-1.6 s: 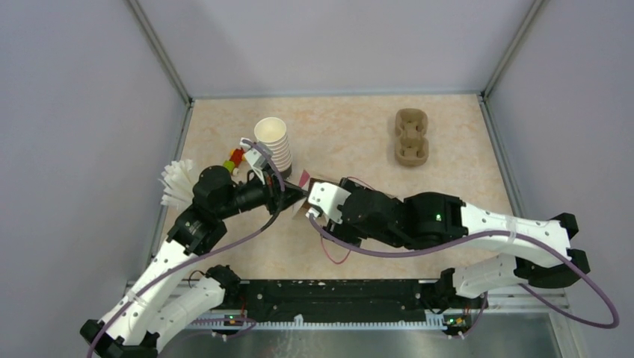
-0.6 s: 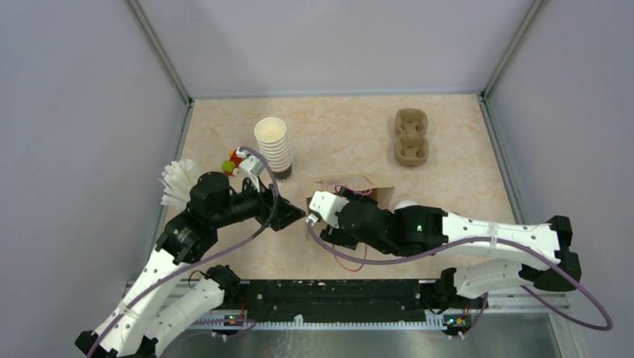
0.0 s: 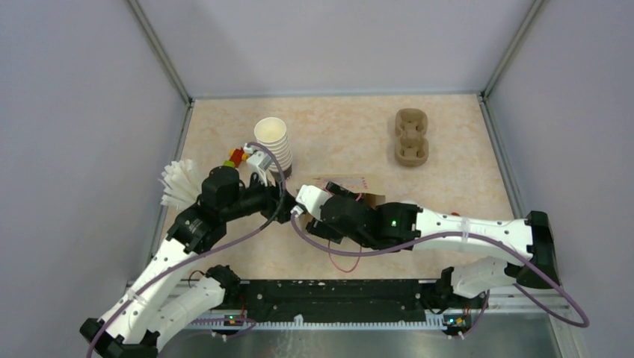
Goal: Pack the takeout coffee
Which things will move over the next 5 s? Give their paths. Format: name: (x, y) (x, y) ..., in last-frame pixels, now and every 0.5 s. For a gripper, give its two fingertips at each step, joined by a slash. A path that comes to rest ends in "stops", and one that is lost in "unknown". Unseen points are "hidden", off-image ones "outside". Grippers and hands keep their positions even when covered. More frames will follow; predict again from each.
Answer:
robot's left gripper: (294, 199)/(308, 206) (300, 204)/(305, 207) (305, 204)/(305, 204) (307, 209)/(307, 209) stops
robot's right gripper: (326, 221)/(337, 197) (325, 217)/(337, 194) (348, 211)/(355, 186) (350, 217)/(348, 192) (355, 211)/(351, 187) (349, 203)/(346, 179) (352, 202)/(347, 179) (346, 205)/(340, 182) (341, 206)/(335, 184) (346, 205)/(340, 183) (359, 203)/(351, 181)

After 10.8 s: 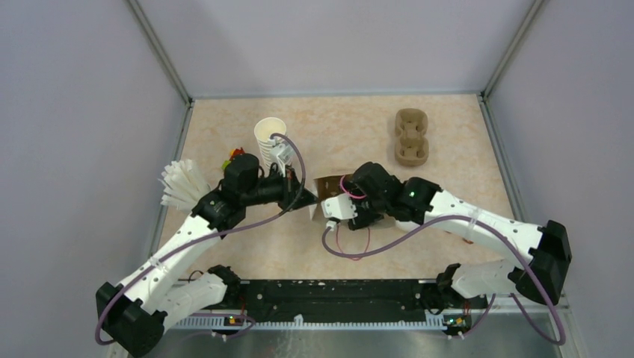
robot's left gripper: (318, 199)/(318, 199) (320, 194)/(320, 194) (321, 194)/(321, 194) (321, 195)/(321, 195) (320, 188)/(323, 188) (315, 171)/(324, 172) (302, 157)/(325, 161) (251, 149)/(282, 151) (200, 190)/(231, 178) (196, 206)/(226, 187) (168, 215)/(192, 193)
robot's right gripper: (363, 208)/(357, 186) (354, 207)/(351, 184) (352, 208)/(350, 185) (351, 201)/(352, 179) (345, 198)/(348, 178) (345, 183)/(351, 162) (344, 163)/(356, 138) (379, 133)/(415, 121) (393, 149)/(428, 146) (397, 157)/(432, 148) (396, 165)/(430, 154)

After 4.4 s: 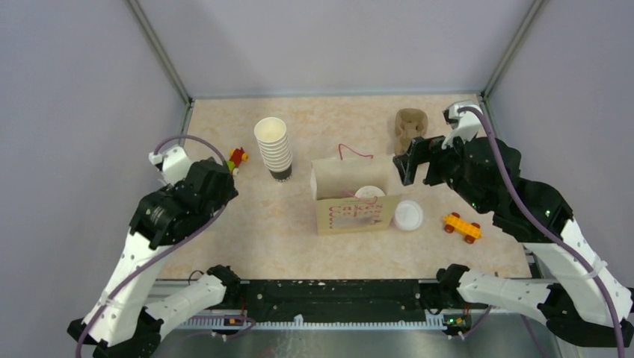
white wrapped straw: hidden hidden hidden hidden hidden hidden (184, 181) (193, 153) (271, 133) (293, 156) (308, 164)
robot's left gripper: (194, 205)/(224, 186) (171, 217)/(196, 193) (173, 202)/(191, 187) (176, 214)/(190, 202) (177, 205)/(185, 199) (178, 193)/(178, 193) (161, 176)/(161, 176) (167, 149)/(167, 149) (231, 124)/(231, 124) (250, 143)/(250, 143) (266, 147)/(266, 147)
robot's right gripper: (396, 156)/(431, 148) (396, 163)/(430, 153) (396, 165)/(430, 155) (392, 164)/(427, 154) (392, 164)/(427, 153) (394, 163)/(429, 152) (386, 160)/(421, 148) (384, 151)/(418, 141) (385, 144)/(421, 135) stops

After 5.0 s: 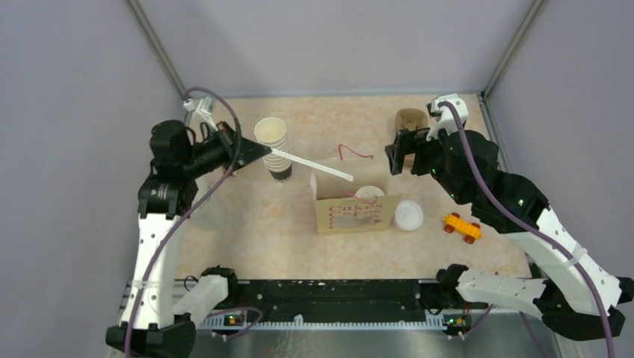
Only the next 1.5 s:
white wrapped straw: (309, 164) (356, 174) (354, 187) (354, 187)
robot's left gripper: (270, 148)/(270, 148) (323, 154)/(323, 154) (325, 153)/(336, 152) (283, 121)/(309, 125)
robot's right gripper: (388, 146)/(423, 138) (400, 150)/(436, 144) (400, 150)/(435, 145) (390, 153)/(424, 155)

